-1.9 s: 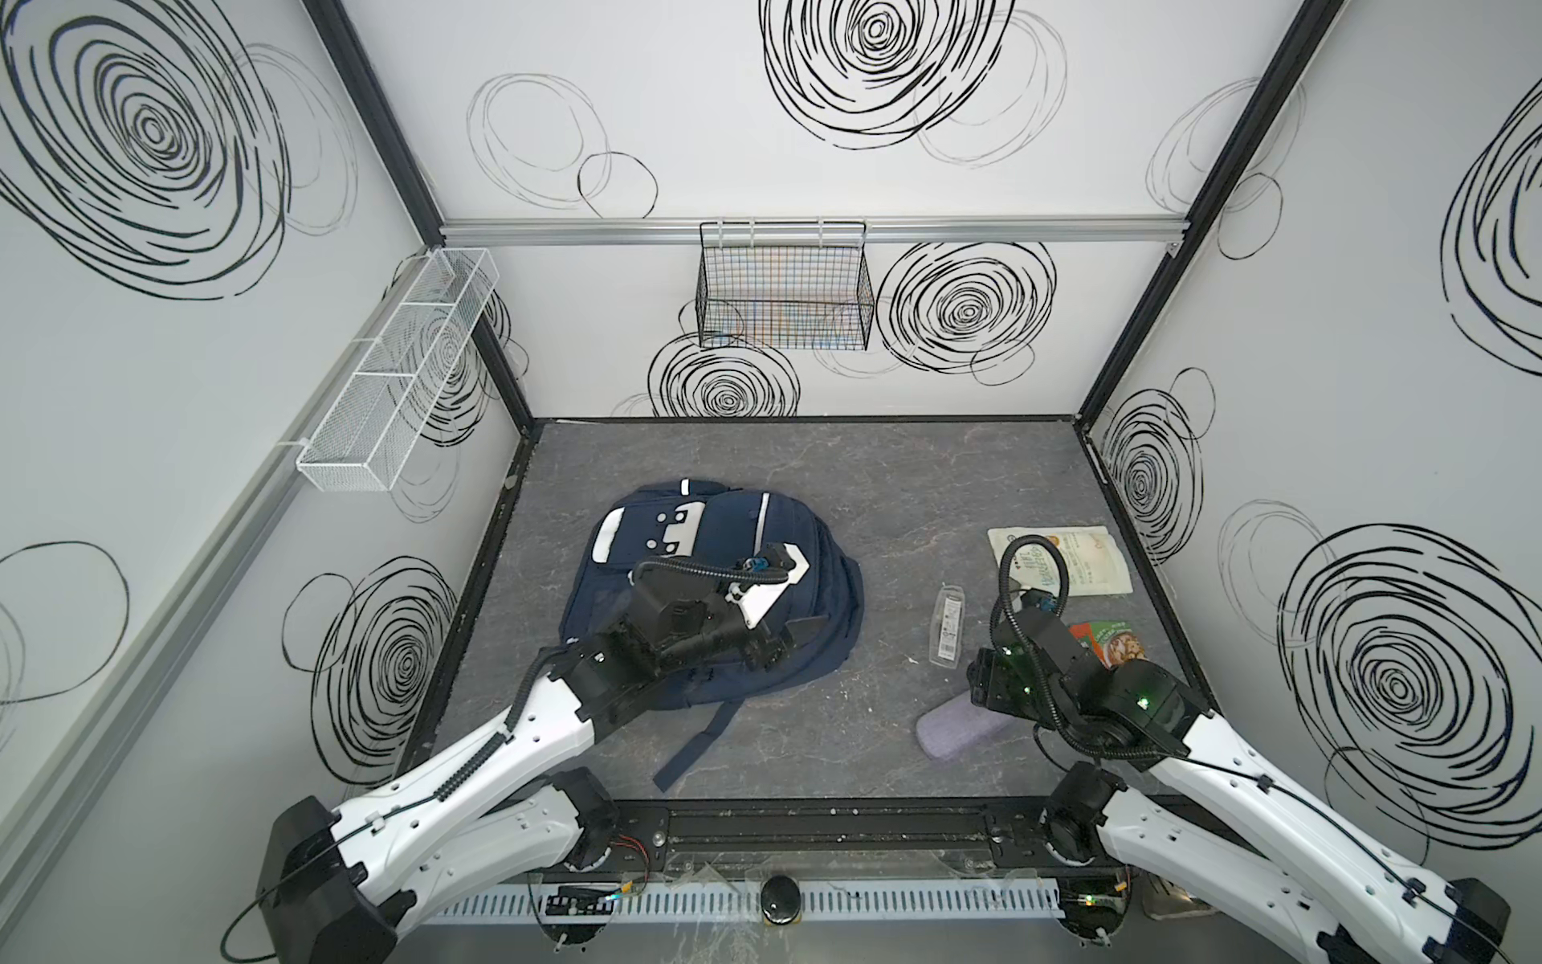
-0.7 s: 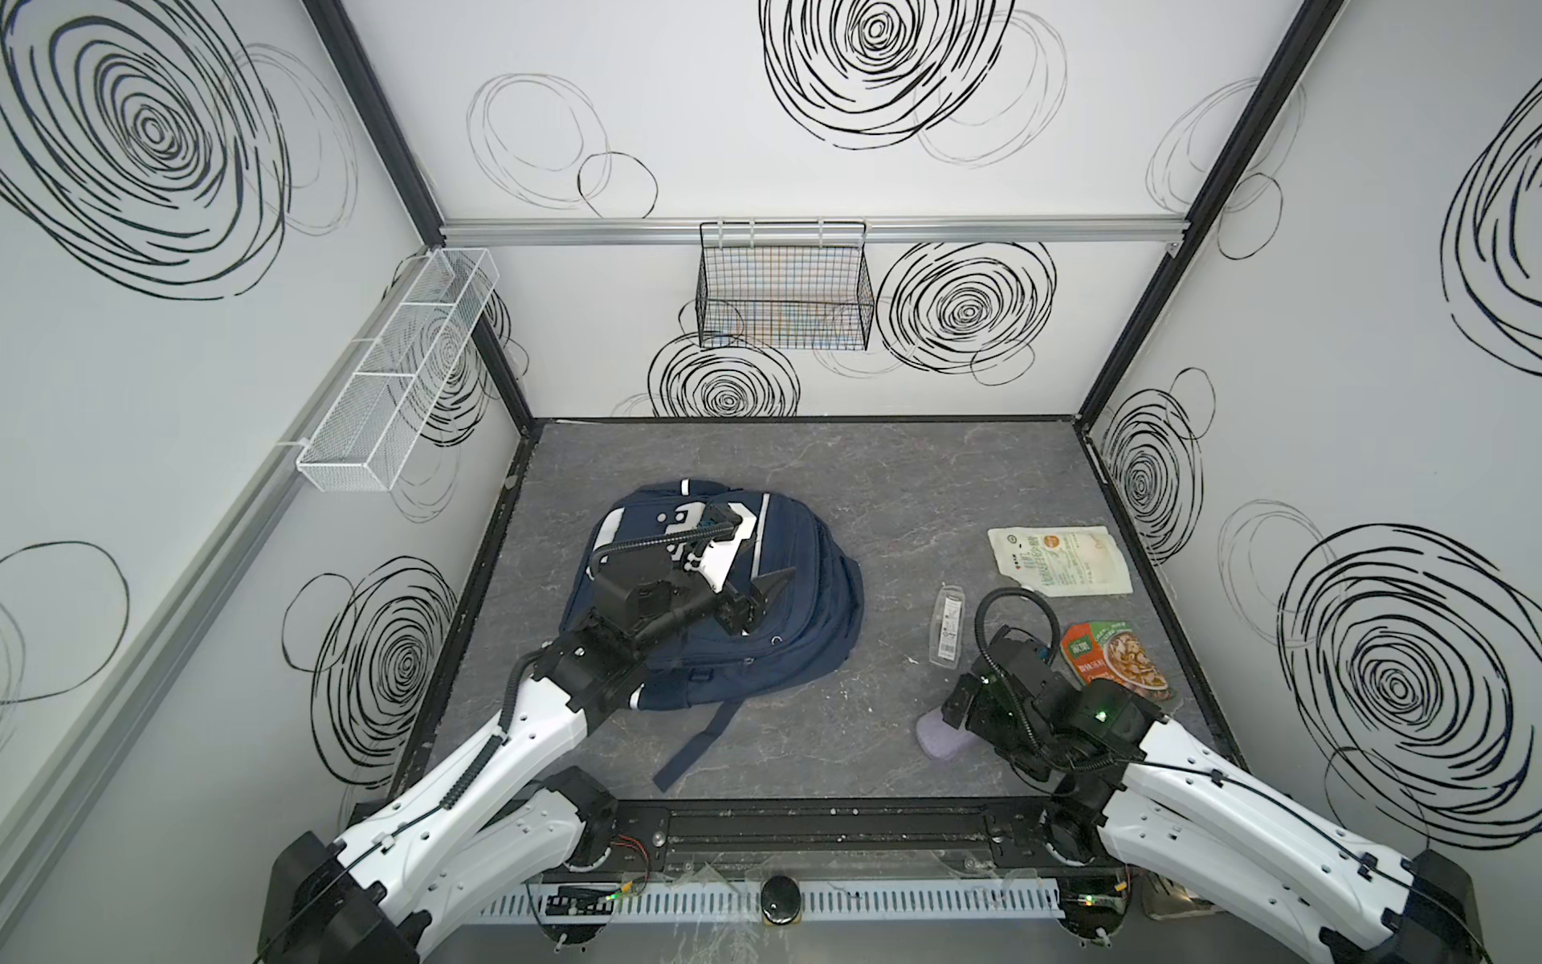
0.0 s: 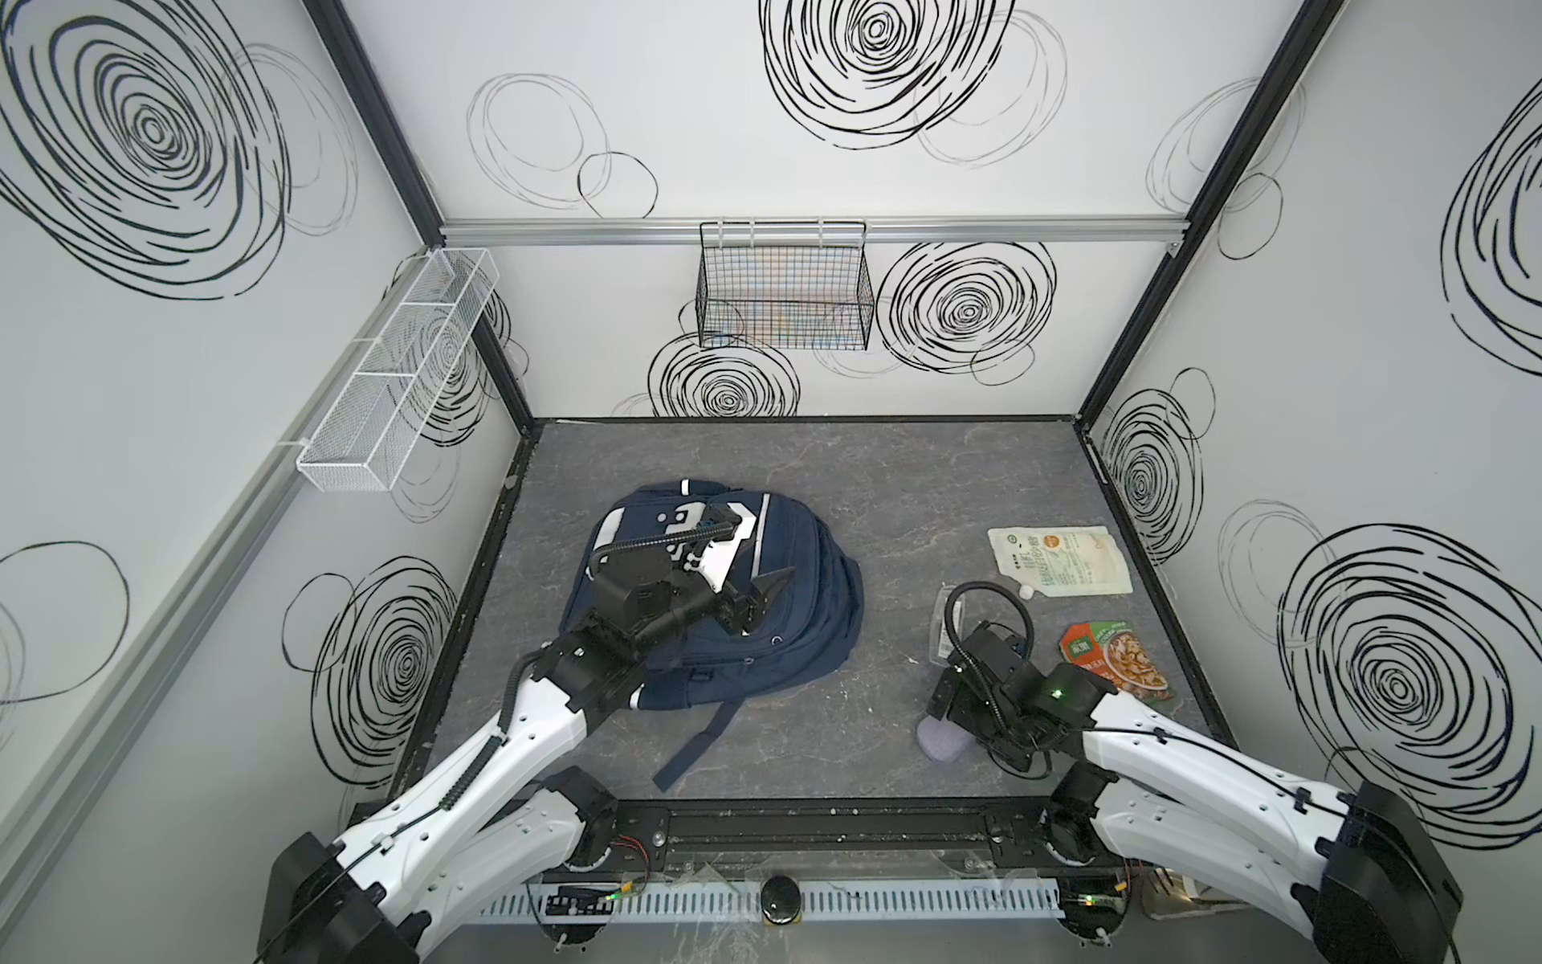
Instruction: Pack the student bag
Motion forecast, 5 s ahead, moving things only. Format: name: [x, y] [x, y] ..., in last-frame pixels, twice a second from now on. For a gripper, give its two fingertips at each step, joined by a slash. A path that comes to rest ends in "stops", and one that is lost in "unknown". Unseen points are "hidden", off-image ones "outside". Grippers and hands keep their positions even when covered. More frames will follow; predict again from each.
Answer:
lilac pencil case: [969, 721] [969, 721] [967, 702] [965, 655] [936, 593] [901, 555] [892, 549] [882, 545] [831, 552] [798, 565] [790, 574]
left gripper: [793, 571]/[798, 578] [793, 571]/[798, 578] [790, 567]/[795, 574] [783, 556]/[788, 563] [781, 549]/[785, 556] [791, 564]/[794, 572] [796, 585]/[799, 592] [771, 586]/[774, 593] [748, 572]/[753, 579] [744, 559]/[749, 567] [744, 552]/[749, 559]
right gripper: [964, 742]/[940, 701] [977, 735]/[944, 704] [976, 711]/[947, 686] [954, 663]/[947, 637] [917, 604]/[919, 578] [881, 568]/[885, 542] [873, 562]/[877, 535] [863, 557]/[868, 531] [815, 560]/[818, 534] [786, 562]/[789, 536] [783, 559]/[788, 533]

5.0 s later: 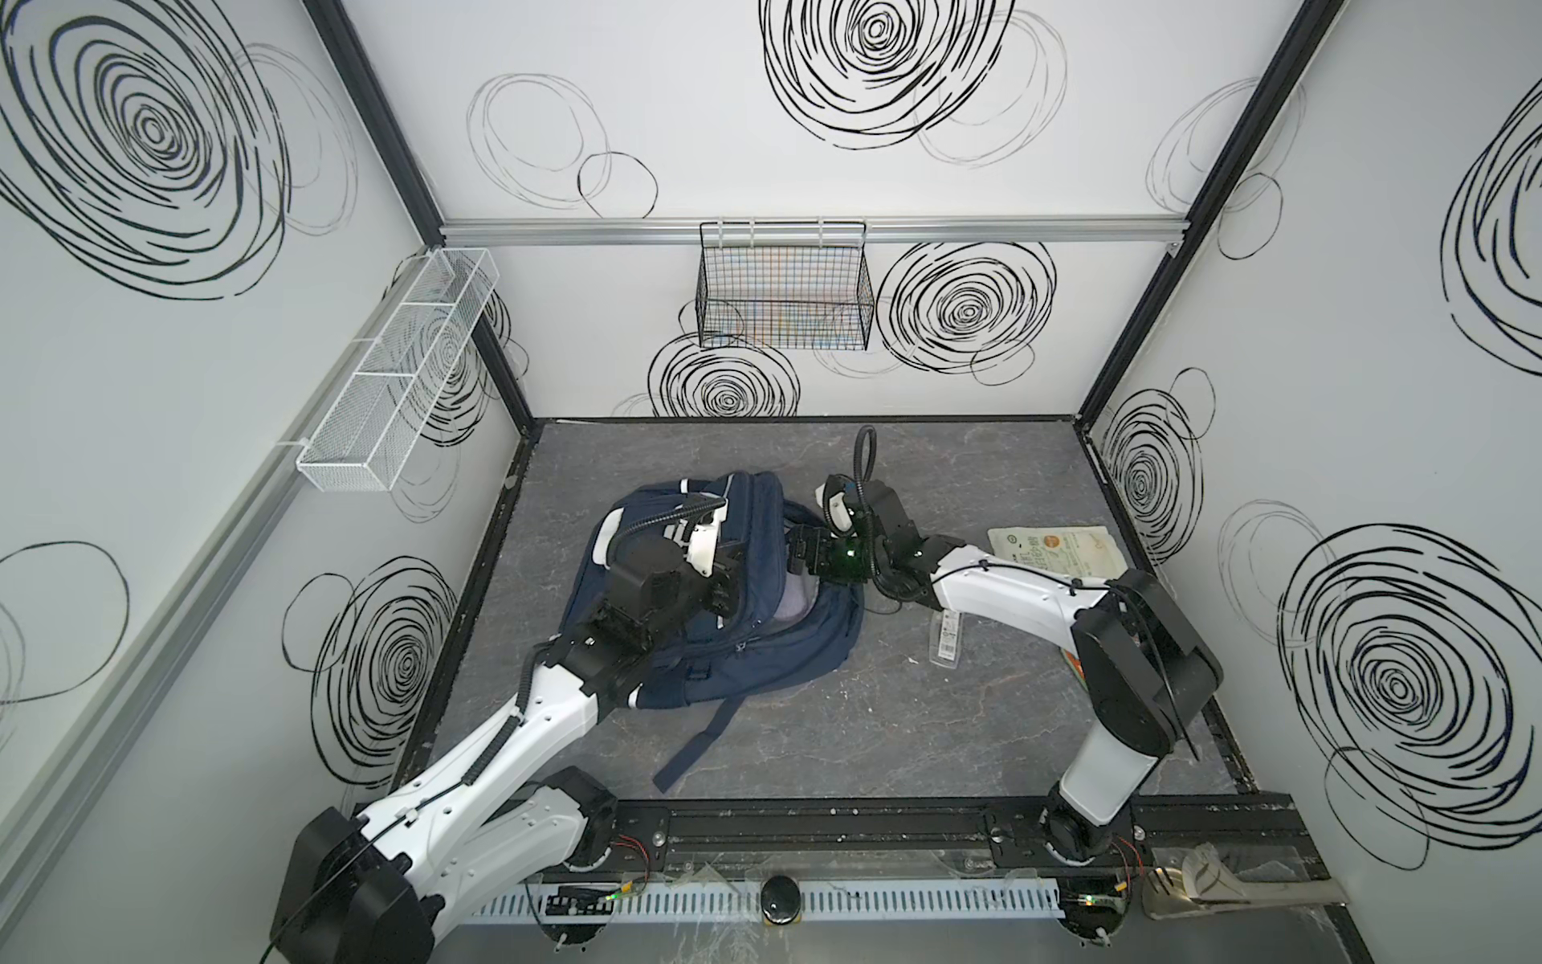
left gripper: [744, 552]/[749, 559] [735, 542]/[757, 549] [699, 518]/[718, 528] [701, 520]/[716, 528] [704, 522]/[715, 528] [706, 523]/[713, 528] [706, 523]/[713, 528] [707, 523]/[714, 528] [739, 555]/[746, 563] [787, 633]/[792, 646] [795, 655]/[799, 666]
right gripper: [783, 559]/[788, 533] [834, 549]/[834, 523] [773, 682]/[785, 668] [761, 682]/[773, 670] [749, 682]/[760, 673] [738, 683]/[747, 676] [736, 684]/[743, 680] [740, 680]/[746, 674] [757, 666]/[762, 659] [787, 659]/[792, 652] [793, 657]/[798, 649]

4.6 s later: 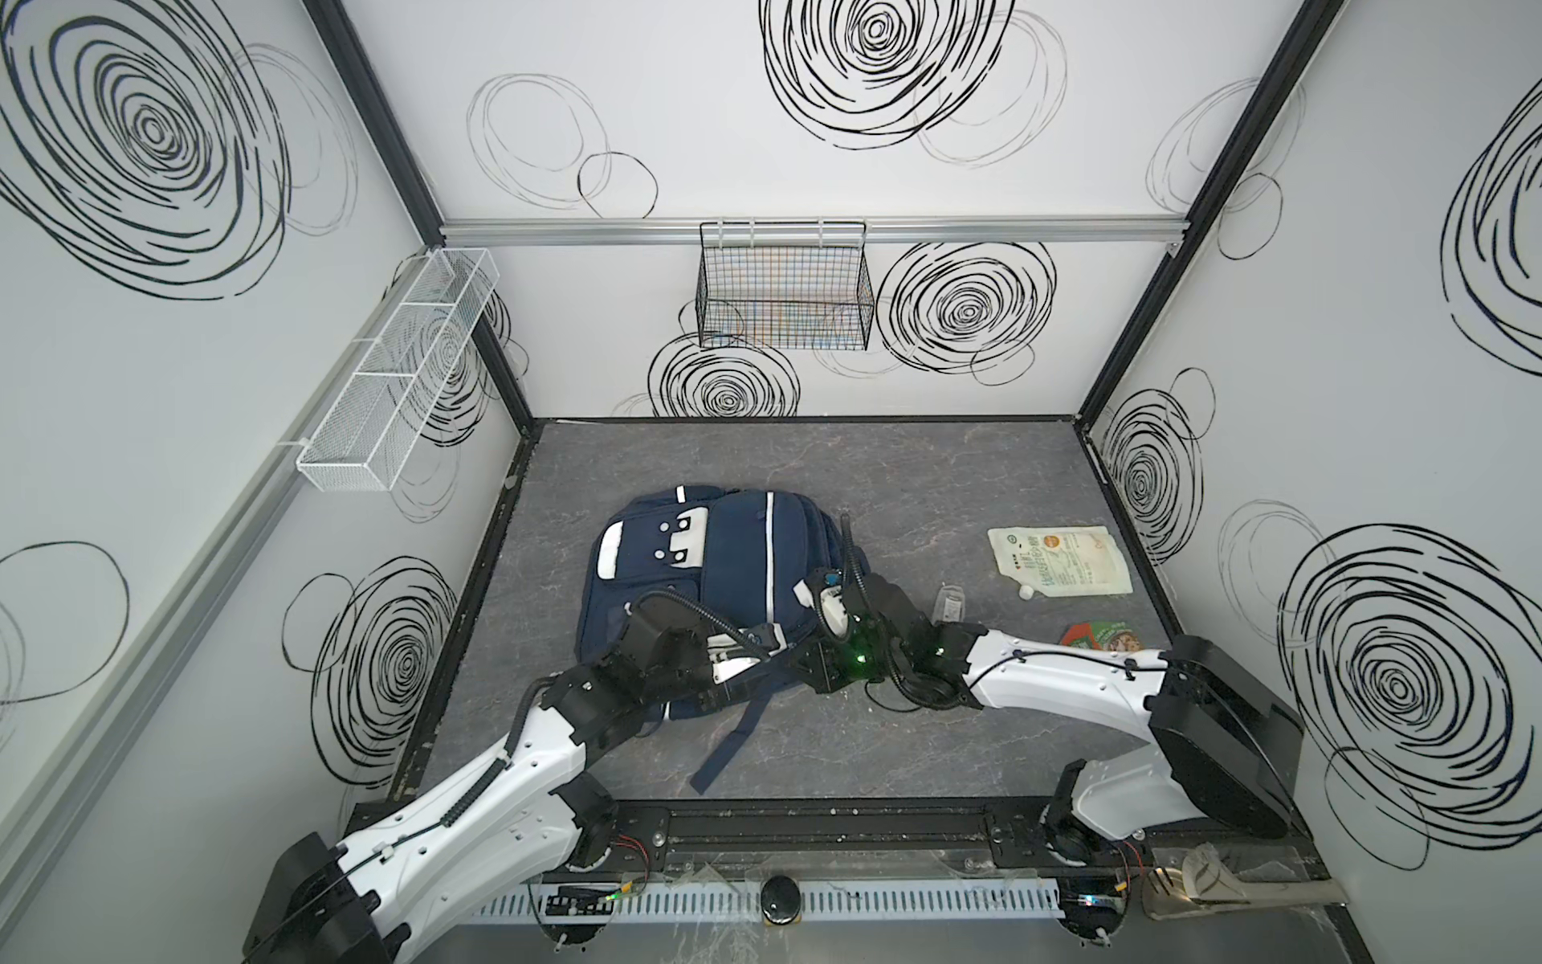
left gripper: [795, 648]/[800, 663] [795, 657]/[798, 666] [783, 666]/[786, 673] [776, 669]/[778, 676] [773, 665]/[776, 672] [772, 662]/[774, 669] [771, 659]/[773, 666] [771, 658]/[773, 665] [771, 658]/[773, 665] [761, 655]/[765, 662] [750, 651]/[756, 659]

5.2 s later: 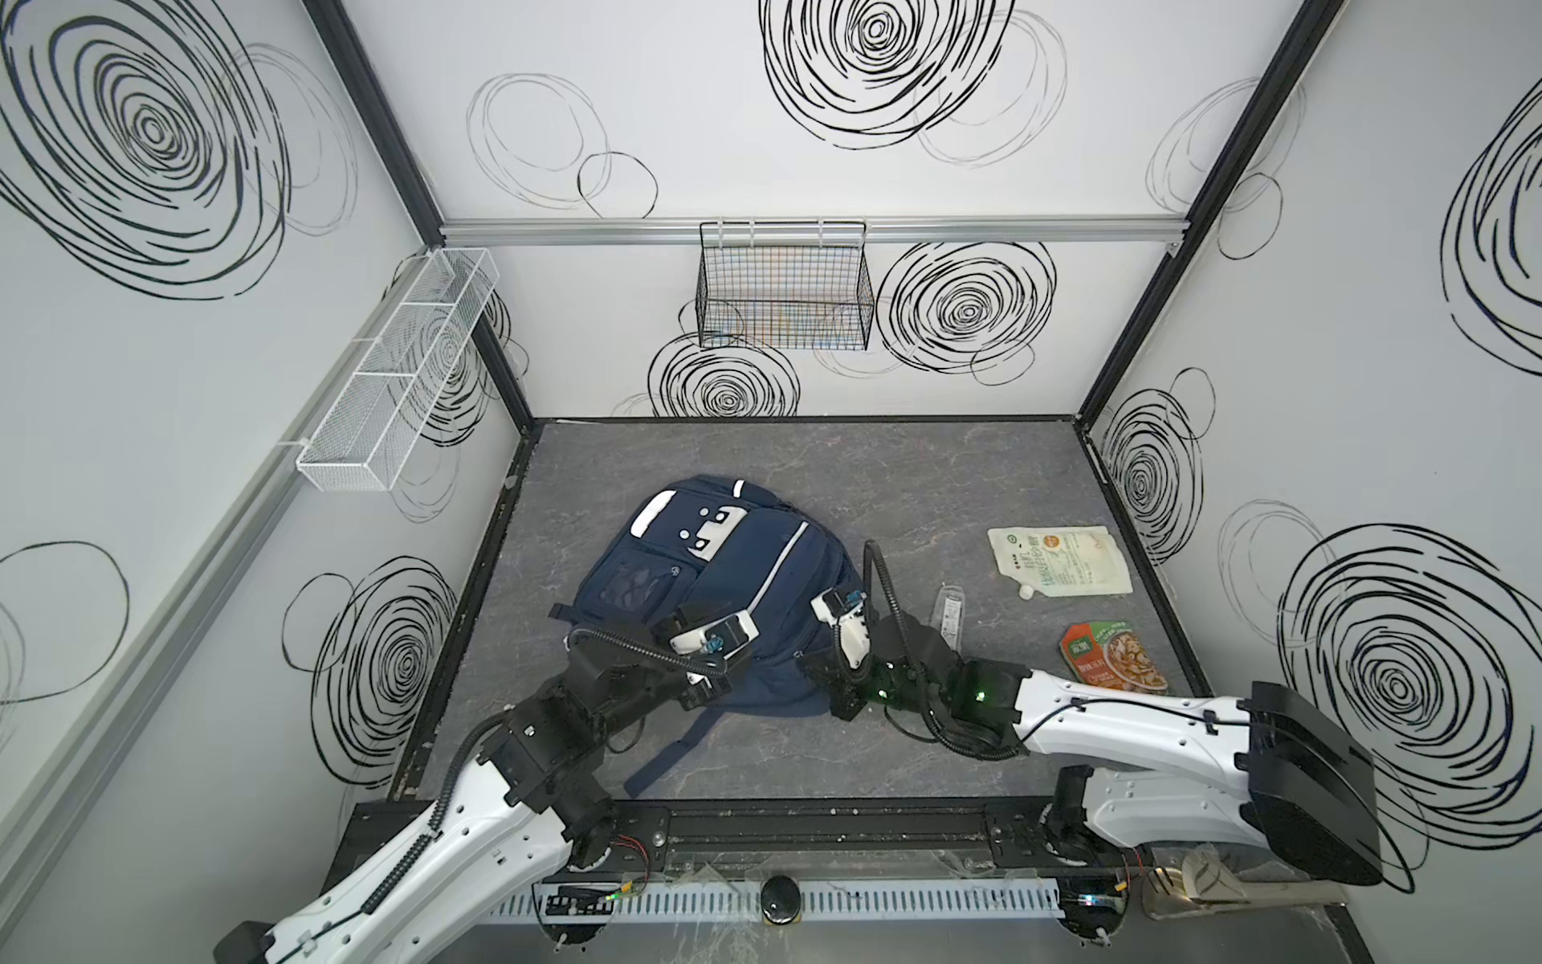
left gripper: [744, 648]/[752, 658] [783, 663]/[788, 672] [777, 670]/[782, 679] [771, 676]/[776, 683] [769, 661]/[774, 668] [781, 659]/[786, 666] [779, 659]/[784, 666] [765, 657]/[770, 664] [764, 652]/[769, 659] [807, 663]/[812, 670] [807, 660]/[812, 668]
right gripper: [798, 663]/[802, 656] [798, 663]/[802, 656] [809, 647]/[814, 639] [819, 632]/[823, 625] [810, 641]/[815, 633] [804, 650]/[809, 643] [811, 645]/[816, 638] stops

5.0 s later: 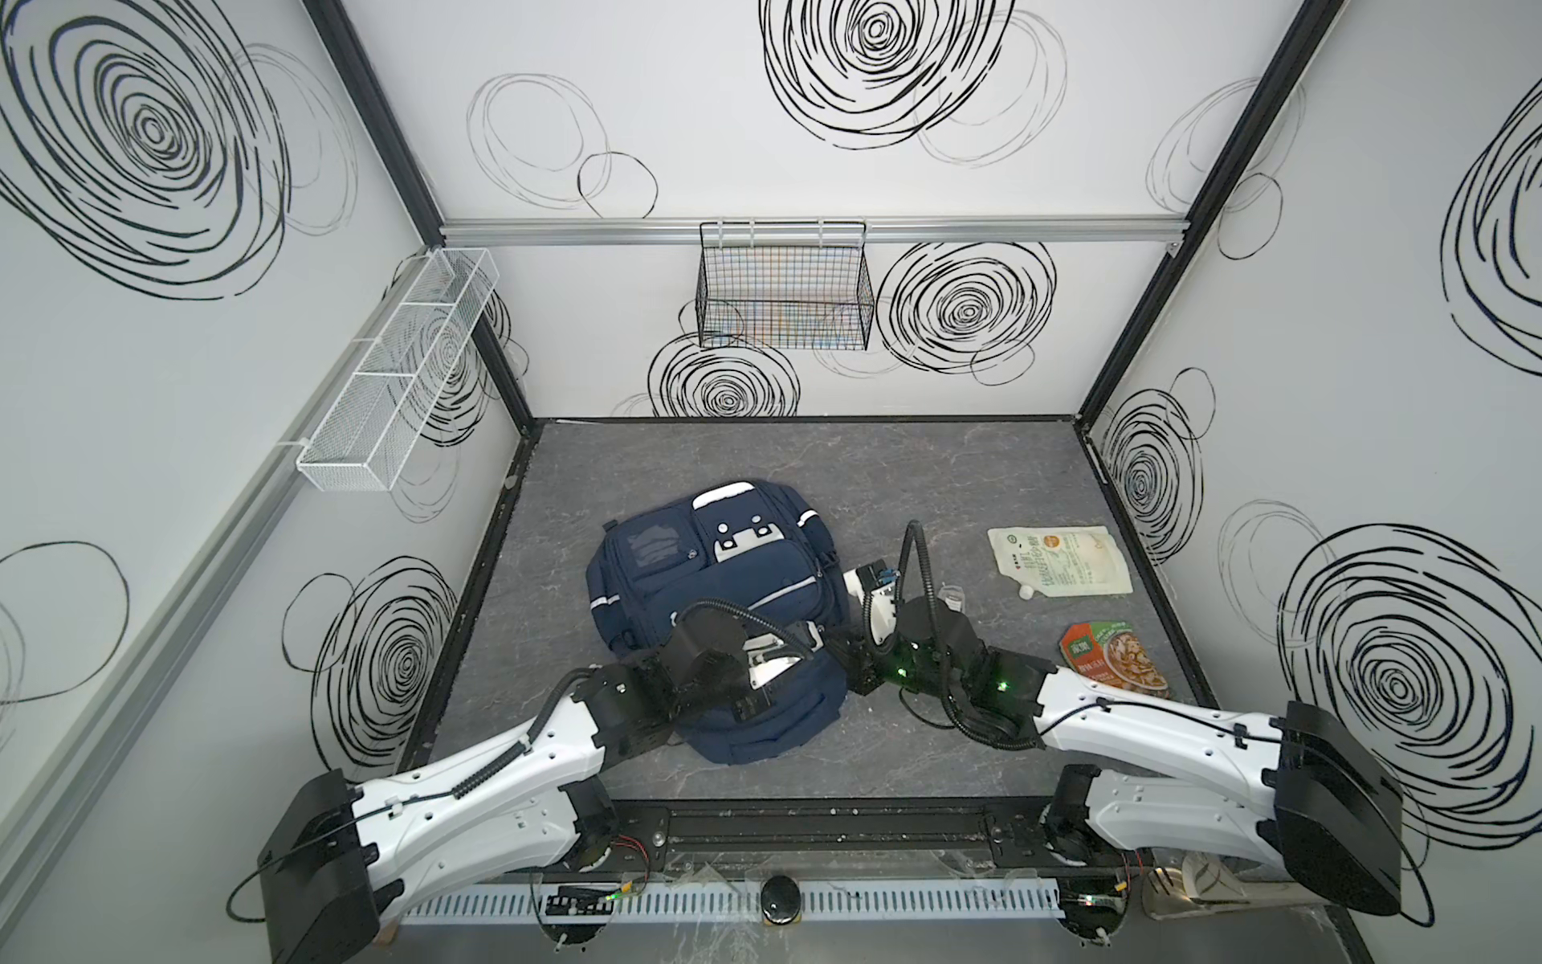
left gripper: [807, 660]/[812, 668] [806, 660]/[811, 667] [796, 663]/[800, 670] [776, 687]/[779, 694] [763, 702]/[765, 710] [760, 705]/[763, 712] [760, 692]/[764, 700] [760, 678]/[765, 687] [758, 670]/[762, 680] [755, 663]/[760, 673] [752, 658]/[756, 667]
right gripper: [822, 641]/[826, 634] [822, 639]/[827, 632] [825, 626]/[830, 618] [830, 608]/[835, 601] [836, 592]/[841, 585] [841, 577]/[846, 570] [849, 583]/[855, 565] [843, 595]/[850, 573] [827, 603]/[833, 583] [811, 611]/[816, 594] [804, 614]/[809, 599]

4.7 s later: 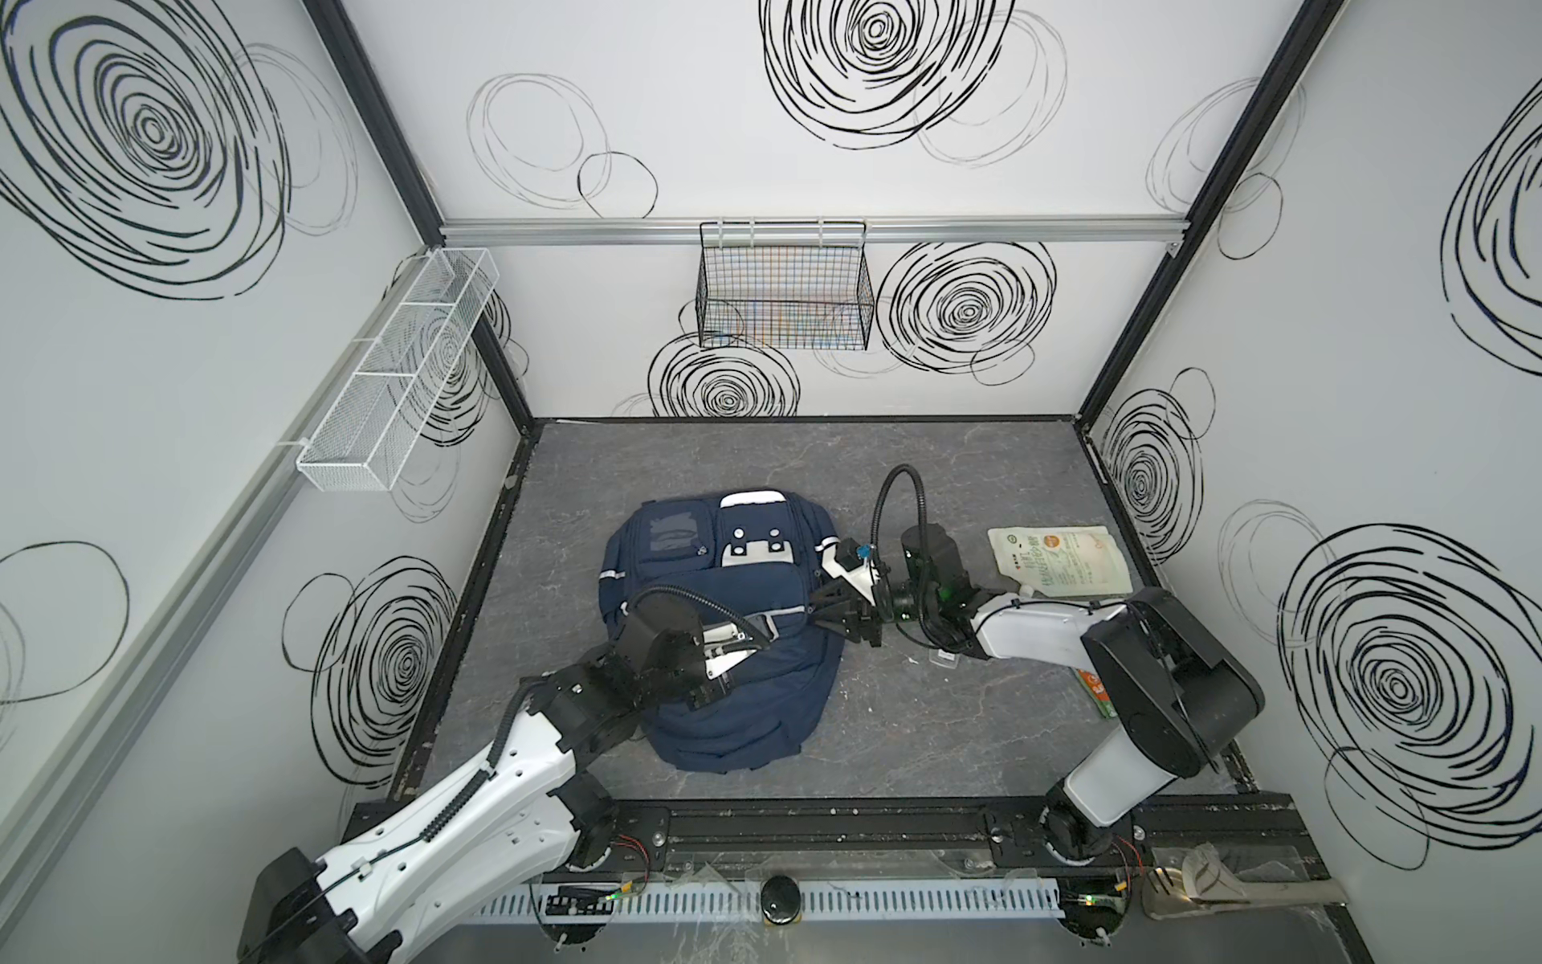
navy blue backpack: [723, 627] [721, 624] [719, 621] [720, 616] [730, 603] [729, 605] [741, 608] [760, 614] [771, 618] stops
left gripper: [754, 660]/[759, 670] [750, 656]/[755, 665] [746, 652]/[750, 660] [746, 641]/[751, 648] [762, 609]/[767, 616] [755, 604]/[760, 611] [772, 583]/[777, 591] [811, 575]/[813, 585] [849, 610]/[845, 619] stops
right gripper: [805, 615]/[810, 598] [804, 614]/[809, 600] [803, 613]/[808, 603] [804, 610]/[809, 602] [809, 603]/[814, 596] [798, 618]/[803, 611] [801, 629]/[806, 622] [812, 641]/[817, 634] [830, 638]/[835, 631] stops

